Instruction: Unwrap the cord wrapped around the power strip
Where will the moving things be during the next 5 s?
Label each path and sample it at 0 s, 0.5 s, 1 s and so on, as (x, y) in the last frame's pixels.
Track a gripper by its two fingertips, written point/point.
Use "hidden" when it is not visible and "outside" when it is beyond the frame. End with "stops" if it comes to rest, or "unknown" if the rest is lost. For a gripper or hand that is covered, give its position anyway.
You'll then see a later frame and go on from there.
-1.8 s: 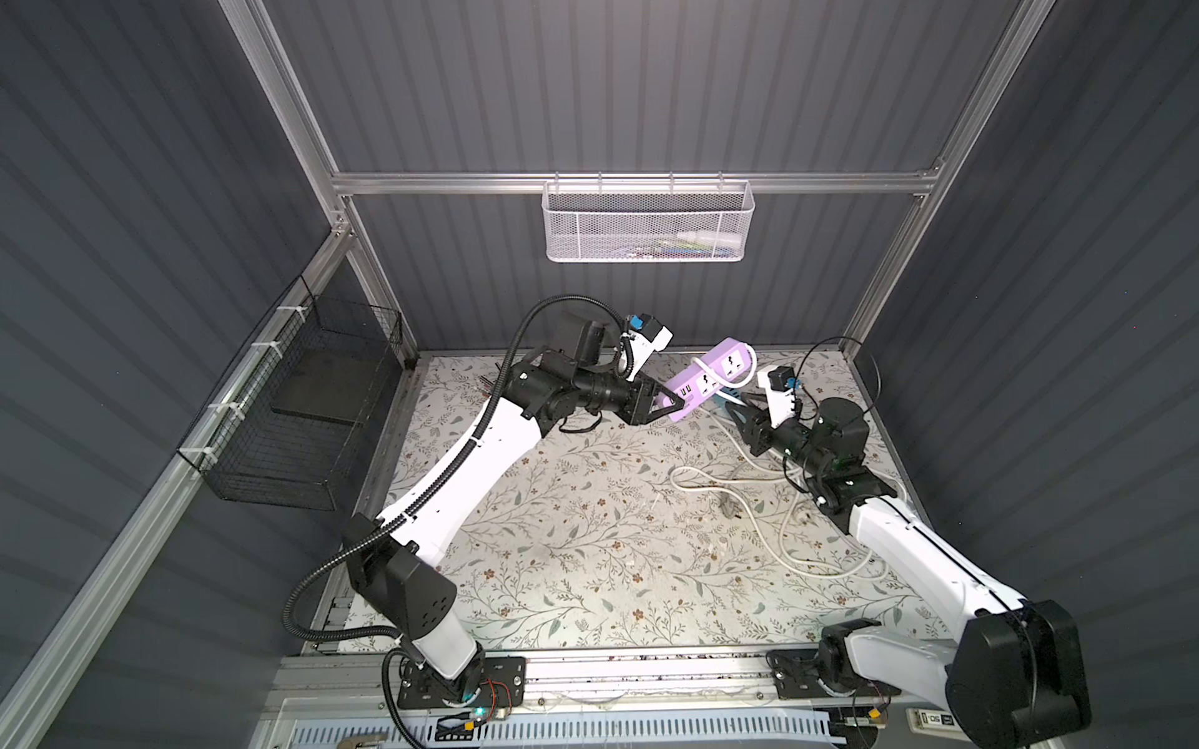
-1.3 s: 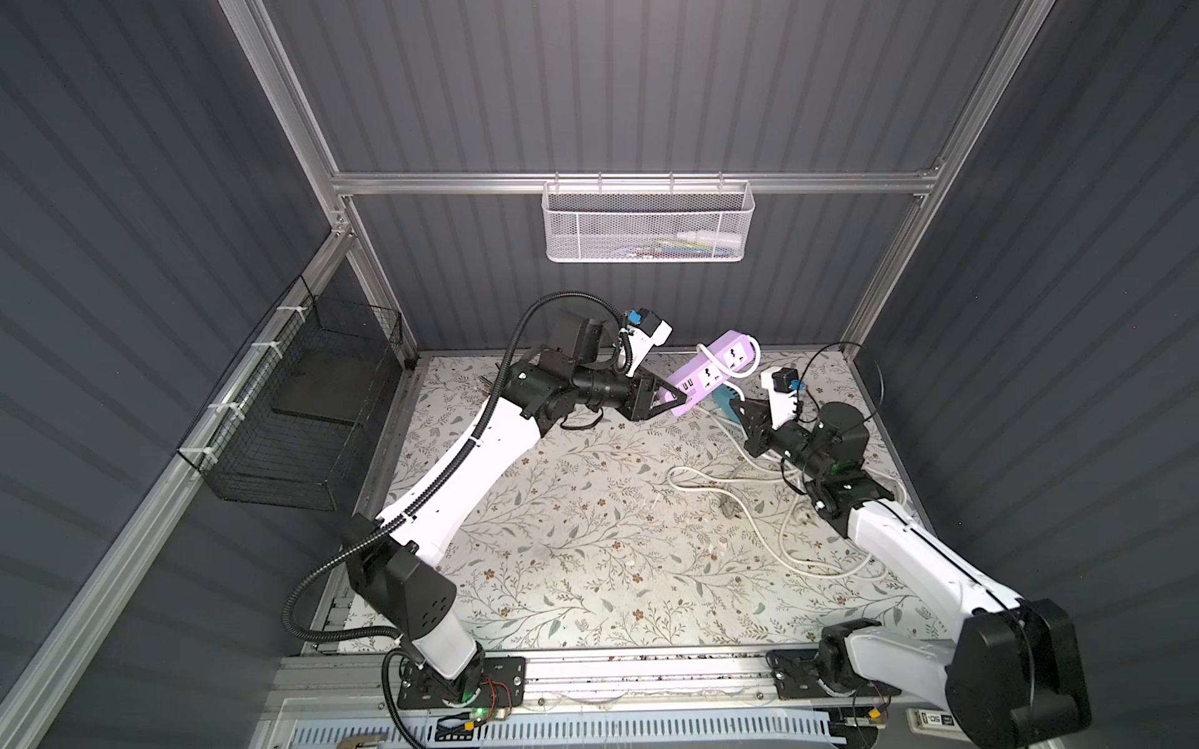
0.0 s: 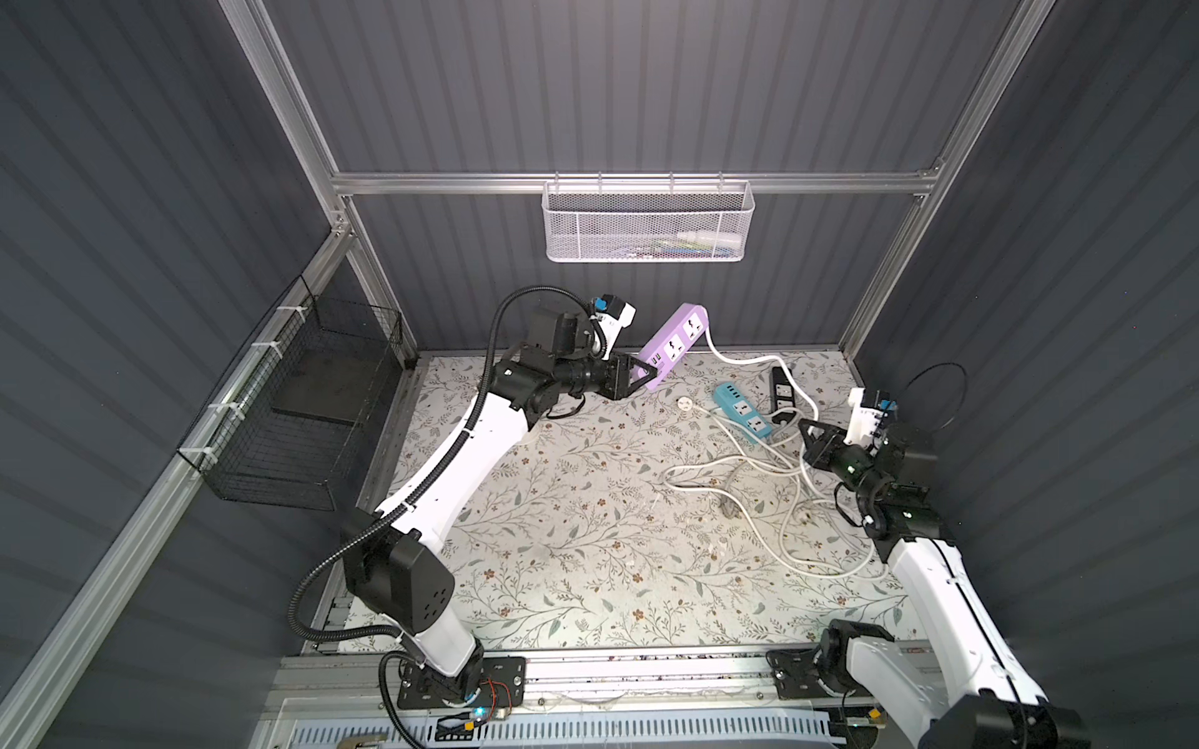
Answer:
purple power strip: (669, 348) (674, 354) (669, 378) (671, 369) (668, 374) (665, 384) (664, 390) (665, 394) stops
white power cord: (777, 479) (774, 483) (776, 492) (776, 491) (774, 495) (772, 500) (773, 506) stops
robot's left gripper: (644, 368)/(655, 372) (643, 372)/(655, 376) (638, 389)/(649, 393) (639, 379)/(650, 383) (640, 381)/(651, 384) (636, 390)/(648, 393) (633, 398)/(645, 401) stops
robot's right gripper: (802, 422)/(803, 422) (783, 463)/(784, 464) (772, 478)/(773, 479) (767, 475)/(780, 490) (764, 458)/(800, 475) (746, 434)/(791, 428) (692, 430)/(731, 392) (678, 426)/(706, 379) (669, 419)/(692, 372) (666, 410)/(687, 369) (664, 410)/(684, 370)

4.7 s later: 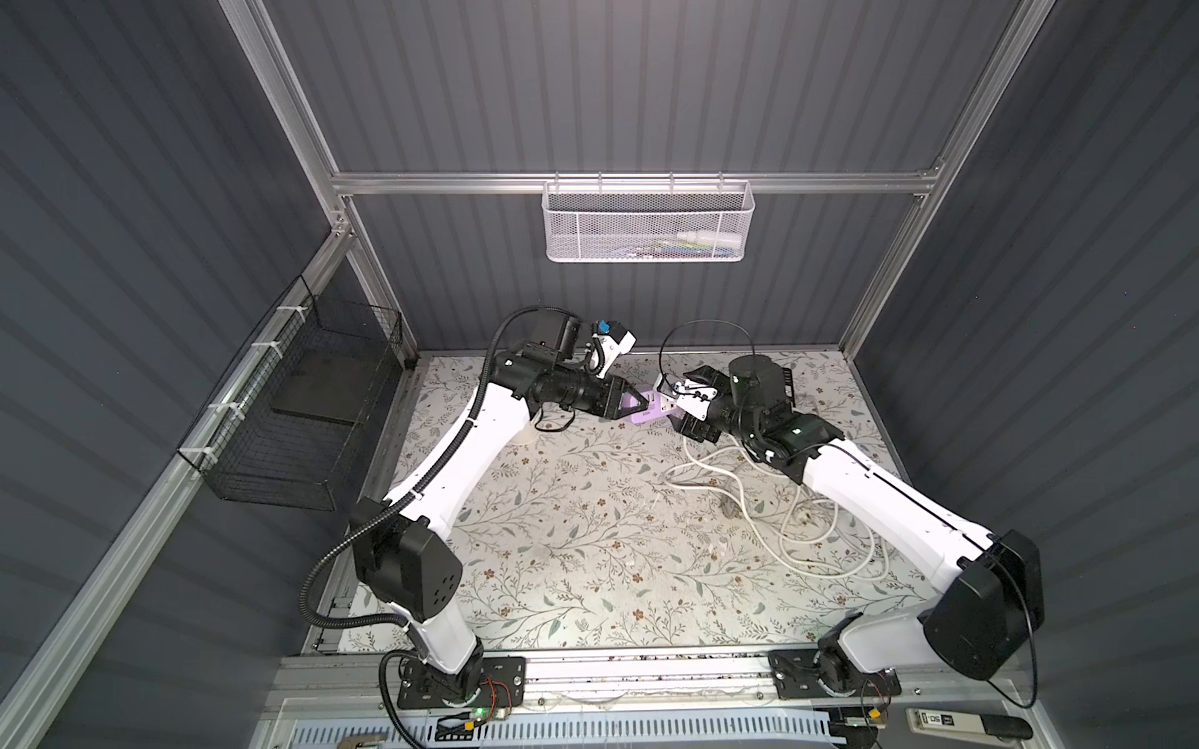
purple power strip: (663, 403) (665, 403) (665, 410) (676, 403) (661, 419) (664, 421) (667, 421) (660, 426) stops
robot's left gripper: (637, 404)/(648, 407) (641, 399)/(651, 402) (640, 392)/(650, 395) (612, 368)/(649, 381) (573, 353)/(620, 367) (568, 357)/(615, 373) (569, 355)/(616, 372) (569, 356)/(617, 373) (571, 357)/(618, 374) (571, 357)/(618, 375) (559, 361)/(608, 376)
robot's right gripper: (668, 409)/(684, 374) (663, 408)/(681, 371) (662, 415)/(673, 390) (673, 418)/(688, 397) (659, 438)/(675, 426) (661, 437)/(679, 430) (662, 432)/(680, 425) (657, 436)/(675, 430) (656, 437)/(679, 430) (651, 432)/(687, 422) (661, 399)/(701, 387)

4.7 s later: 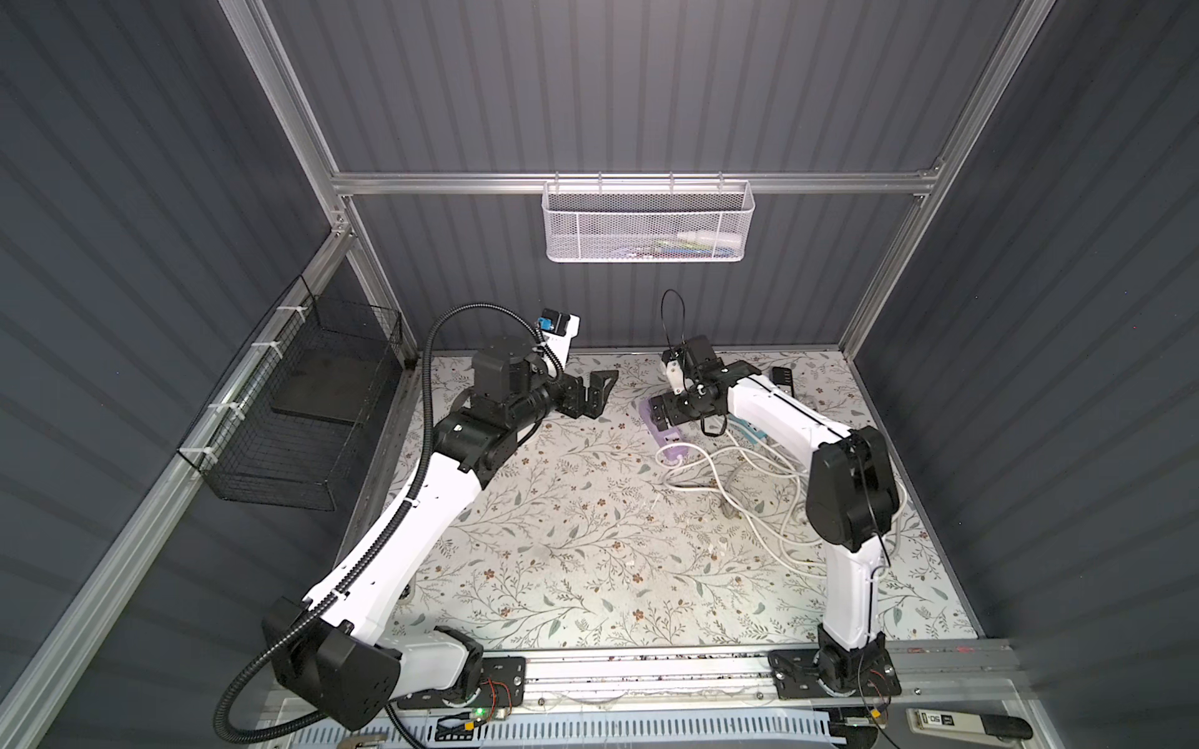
robot's left gripper: (570, 357)/(617, 375) (544, 372)/(594, 384) (497, 423)/(549, 424) (450, 453)/(501, 442) (426, 481)/(473, 464) (456, 466)/(502, 459) (465, 456)/(509, 451) stops
robot's right gripper: (652, 415)/(689, 404) (673, 409)/(714, 396) (720, 435)/(763, 428) (739, 438)/(782, 435) (750, 436)/(791, 437) (763, 435)/(806, 441) (795, 459)/(842, 472) (775, 444)/(820, 446) stops

